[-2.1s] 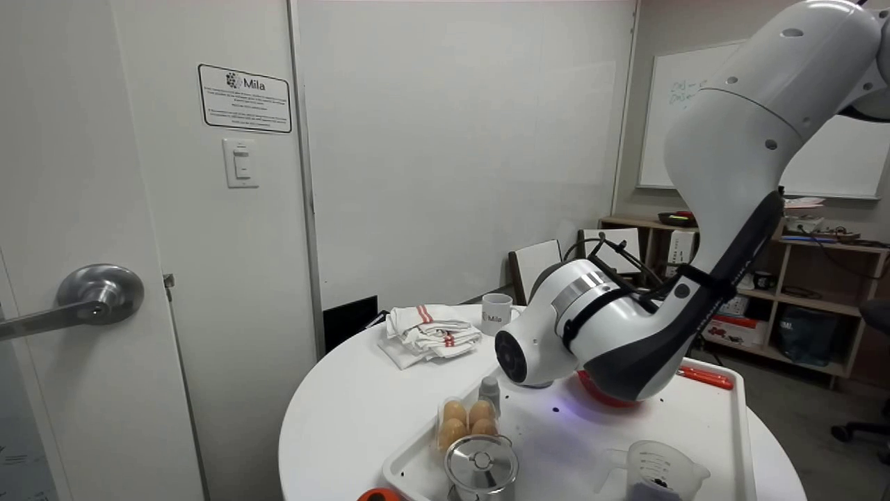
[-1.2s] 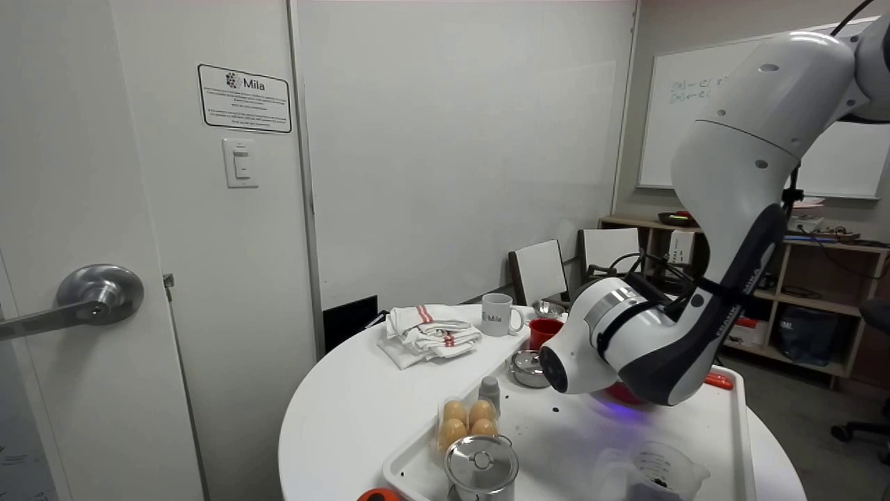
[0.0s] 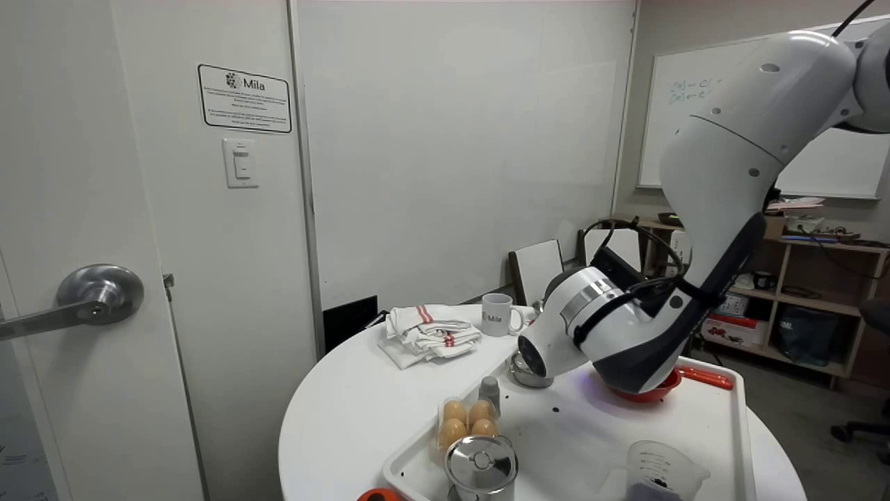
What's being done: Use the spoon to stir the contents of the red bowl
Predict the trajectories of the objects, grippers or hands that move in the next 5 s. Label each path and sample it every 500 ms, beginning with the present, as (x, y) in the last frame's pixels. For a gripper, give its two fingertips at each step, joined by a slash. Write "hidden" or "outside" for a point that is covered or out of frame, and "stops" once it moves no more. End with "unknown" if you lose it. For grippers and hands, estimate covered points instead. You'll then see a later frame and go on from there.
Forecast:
gripper: (666, 283)/(674, 289) (663, 288)/(672, 294) (665, 304)/(674, 310) (663, 314)/(672, 320) (647, 315)/(655, 321) (661, 316)/(670, 322) (678, 314)/(687, 320) (692, 307)/(701, 313) (691, 301)/(699, 307) (658, 292)/(666, 298) (646, 295)/(655, 302)

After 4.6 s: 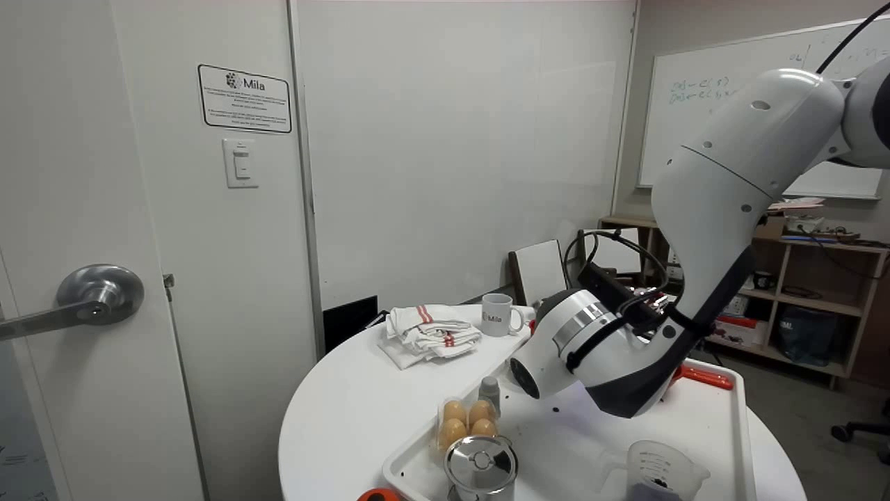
red bowl: (644, 376) hidden hidden hidden hidden (665, 372) (661, 369) stops
gripper: (653, 291)/(661, 297) (647, 298)/(656, 305) (674, 322)/(683, 328) (702, 324)/(711, 330) (717, 311)/(726, 317) (711, 299)/(719, 305) (680, 287)/(688, 293) (665, 278)/(672, 285) (662, 280)/(667, 288) (682, 298)/(685, 307) (688, 359)/(687, 369)

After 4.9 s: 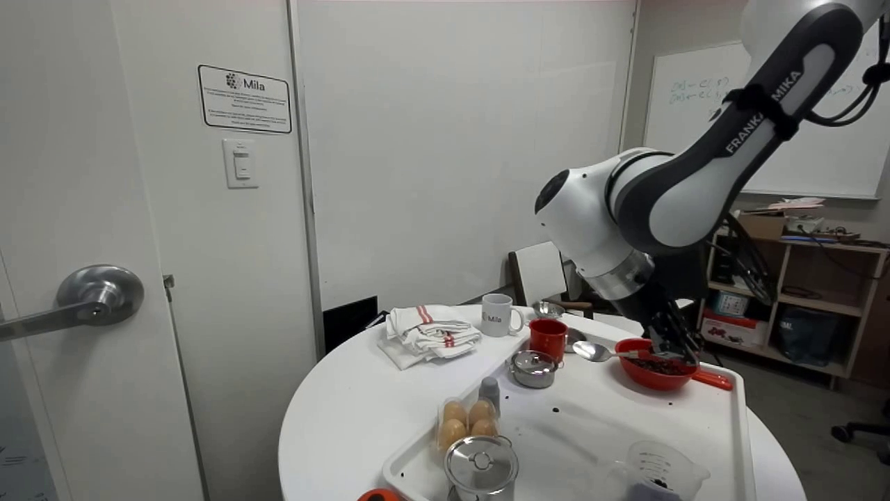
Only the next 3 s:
red-handled metal spoon: (630, 355) (627, 373) (624, 392) (621, 410) (616, 420) stops
gripper: (690, 350)/(690, 359) (692, 403)/(690, 412) (696, 420)/(694, 429) (676, 425)/(675, 434) (669, 433)/(668, 443) (665, 419)/(663, 450) (660, 376)/(649, 411)

